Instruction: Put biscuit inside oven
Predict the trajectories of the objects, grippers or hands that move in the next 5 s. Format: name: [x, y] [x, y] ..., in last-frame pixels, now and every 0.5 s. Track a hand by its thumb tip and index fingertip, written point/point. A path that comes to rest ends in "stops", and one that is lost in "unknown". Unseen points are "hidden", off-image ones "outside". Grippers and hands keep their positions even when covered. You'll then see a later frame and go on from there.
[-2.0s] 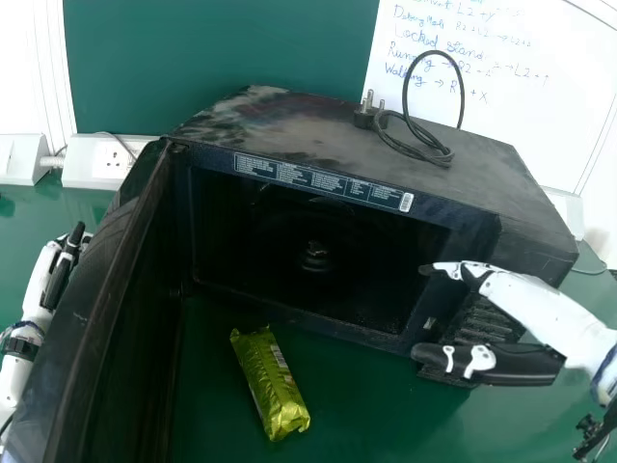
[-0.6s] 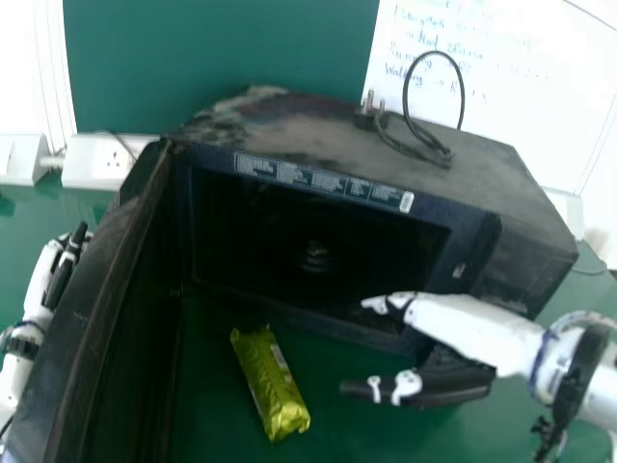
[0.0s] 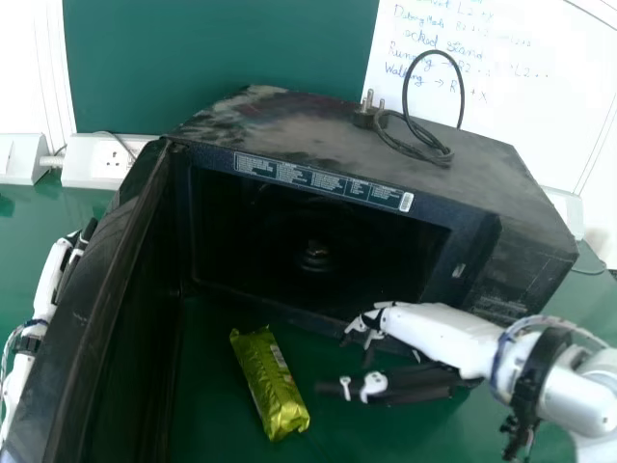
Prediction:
green biscuit packet: [270, 383] [270, 383] [270, 383] [268, 383] [266, 383] [266, 383] [260, 383] [250, 382] [249, 381] [245, 380] [262, 373]
left robot hand: [94, 220]/[105, 233] [95, 220]/[107, 232] [98, 219]/[110, 230] [101, 222]/[111, 224] [103, 224]/[113, 219] stops
right robot hand: [316, 388]/[342, 343] [292, 377]/[338, 371] [253, 391]/[301, 359] [247, 401]/[299, 366] [246, 408]/[299, 371] [244, 423]/[290, 372] [234, 418]/[272, 367] [215, 407]/[257, 361] [219, 386]/[253, 354] [220, 373]/[253, 352] [236, 364]/[271, 342]

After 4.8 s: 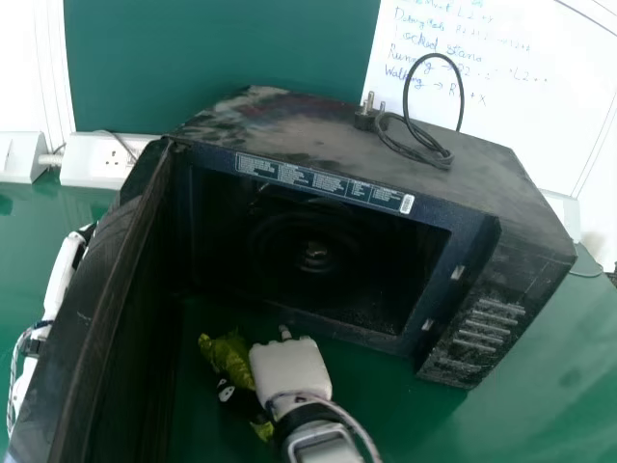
green biscuit packet: [246, 385] [287, 354] [288, 325] [288, 297] [292, 268] [302, 246] [309, 239] [307, 242] [301, 248] [295, 254] [293, 257]
right robot hand: [219, 377]/[253, 356] [261, 343]/[299, 321] [263, 314]/[299, 294] [266, 285]/[300, 266] [272, 257]/[303, 240] [284, 239]/[313, 219] [293, 234]/[319, 212] [290, 247]/[319, 218] [281, 269]/[316, 228] [272, 291]/[313, 238] [304, 307]/[335, 249]

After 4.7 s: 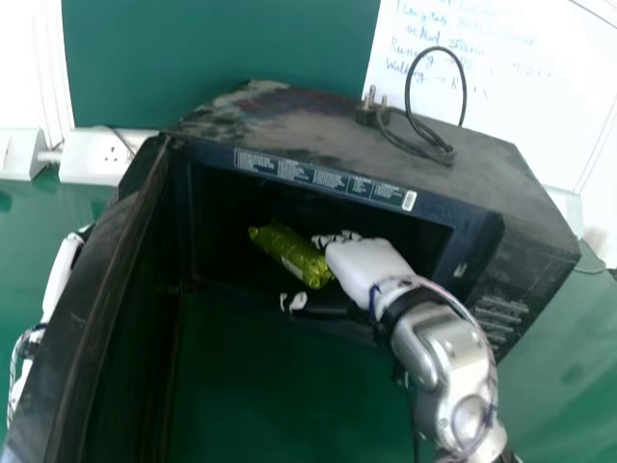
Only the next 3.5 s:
black microwave oven door: [118, 326] [118, 326] [118, 326] [118, 326] [154, 333] [289, 293] [319, 272] [321, 264]
left robot hand: [103, 229]/[112, 217] [93, 225]/[108, 222] [83, 221]/[104, 227] [76, 221]/[105, 209] [82, 243]/[113, 194] [153, 286]/[172, 217] [169, 295]/[185, 224] [124, 284]/[153, 235]
right robot hand: [269, 300]/[311, 242] [327, 312]/[351, 254] [385, 323]/[390, 266] [486, 256]/[486, 223] outside [602, 253]/[584, 206] stops

